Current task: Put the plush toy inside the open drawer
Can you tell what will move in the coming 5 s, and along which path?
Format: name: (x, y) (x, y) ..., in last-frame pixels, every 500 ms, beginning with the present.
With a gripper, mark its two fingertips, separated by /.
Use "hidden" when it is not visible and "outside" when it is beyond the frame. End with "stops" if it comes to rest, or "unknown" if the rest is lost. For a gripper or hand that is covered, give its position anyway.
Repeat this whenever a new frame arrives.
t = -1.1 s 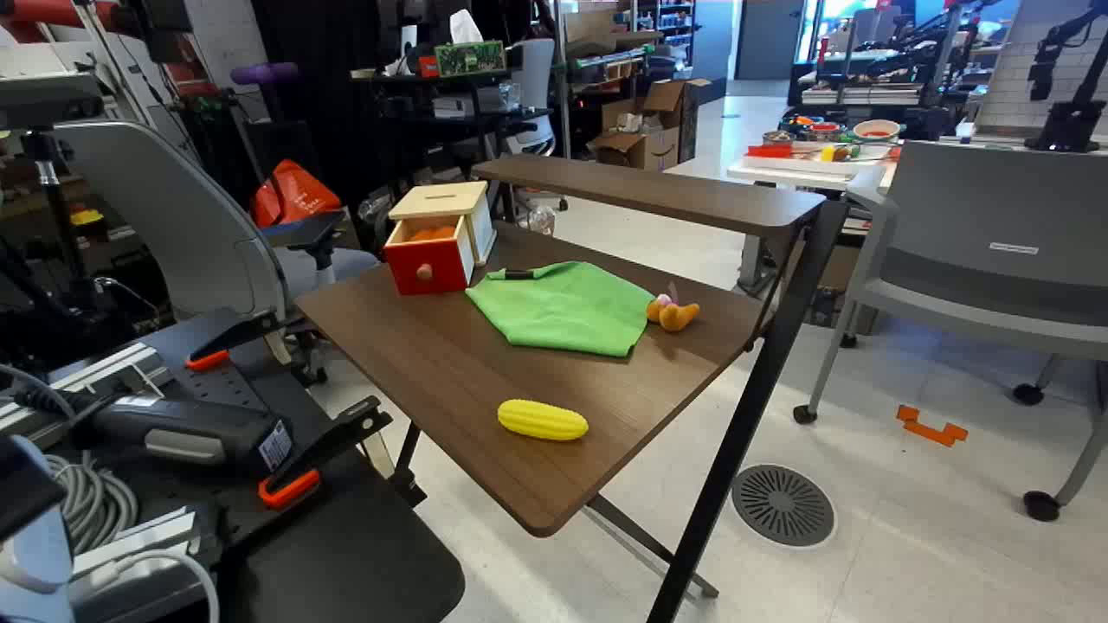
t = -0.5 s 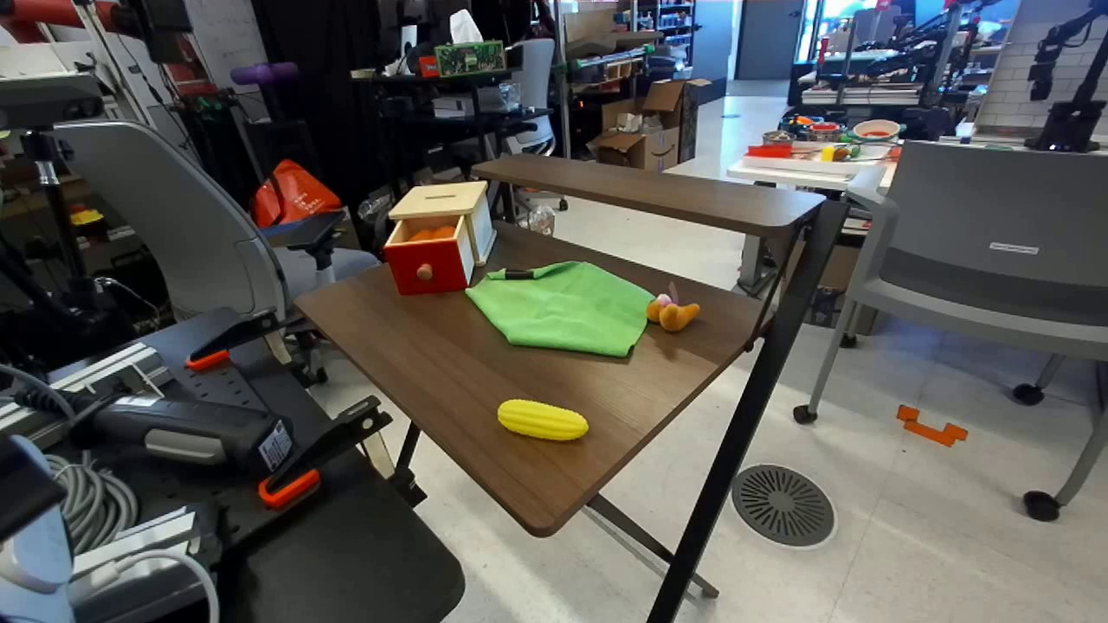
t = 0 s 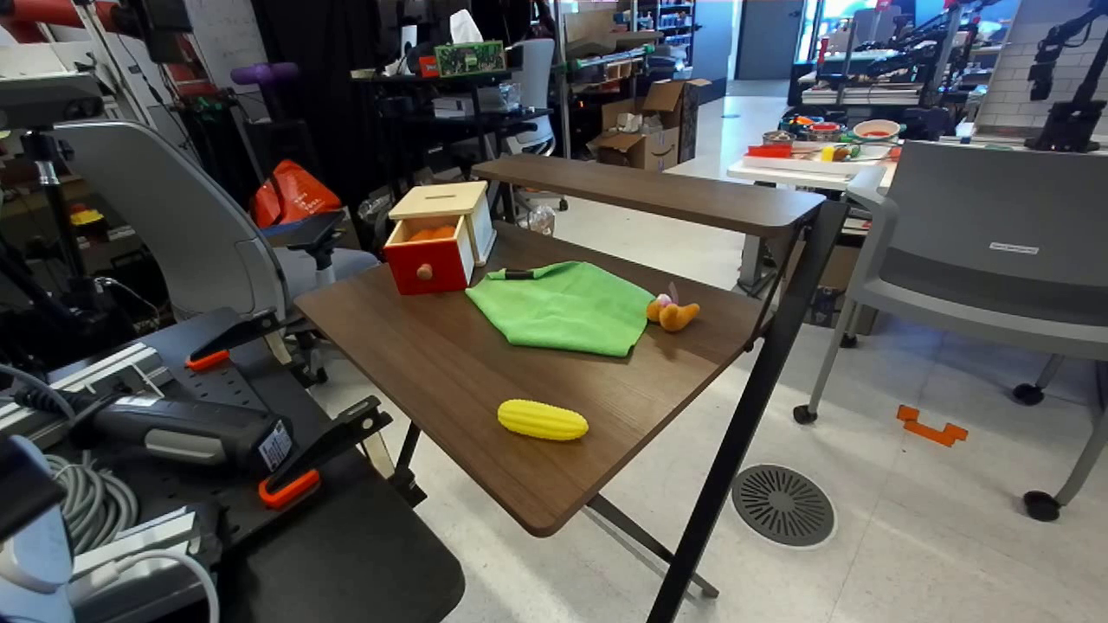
small brown plush toy: (672, 311) (672, 311) (672, 311) (672, 311) (672, 311) (672, 311) (670, 312) (656, 315) (643, 318) (594, 294) (507, 238)
gripper: (178, 26)/(173, 58) (190, 39)/(193, 68) (337, 163)/(348, 164) (529, 231)/(524, 218) (627, 265)/(610, 249) (680, 299)/(659, 280) (696, 332)/(676, 310) (698, 326)/(690, 316) (681, 344)/(679, 342) (650, 318)/(649, 315) (559, 241)/(558, 239)

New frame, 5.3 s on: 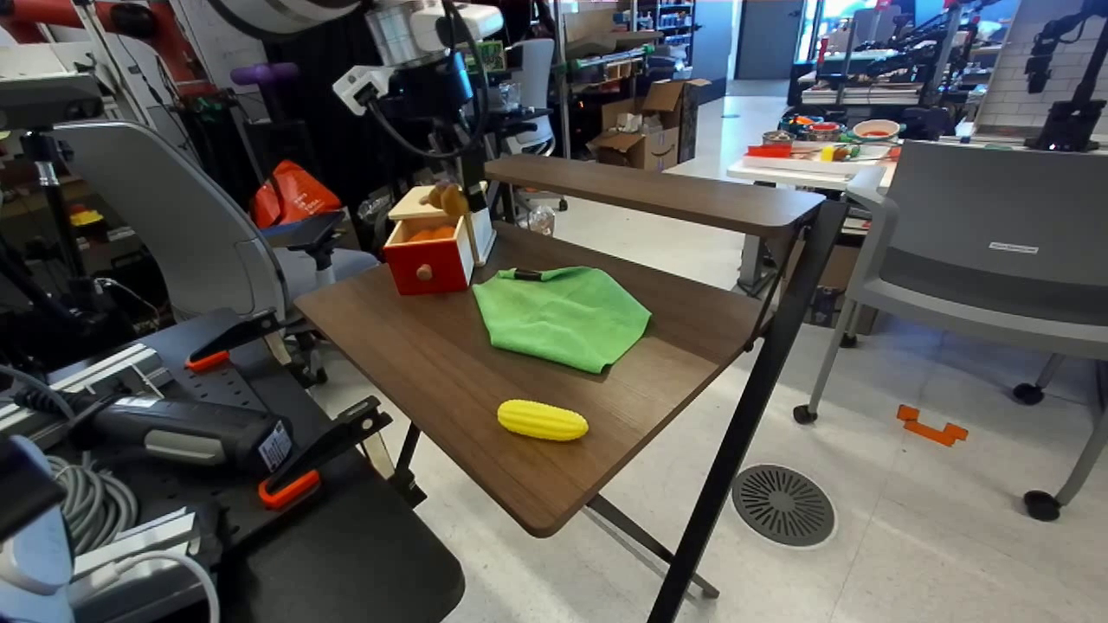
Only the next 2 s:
small brown plush toy: (448, 201) (419, 212) (413, 223) (430, 231) (433, 232)
gripper: (484, 209)/(482, 208) (427, 206)/(424, 205) (440, 226)/(437, 225) (456, 226)/(450, 224) (471, 215)/(446, 207)

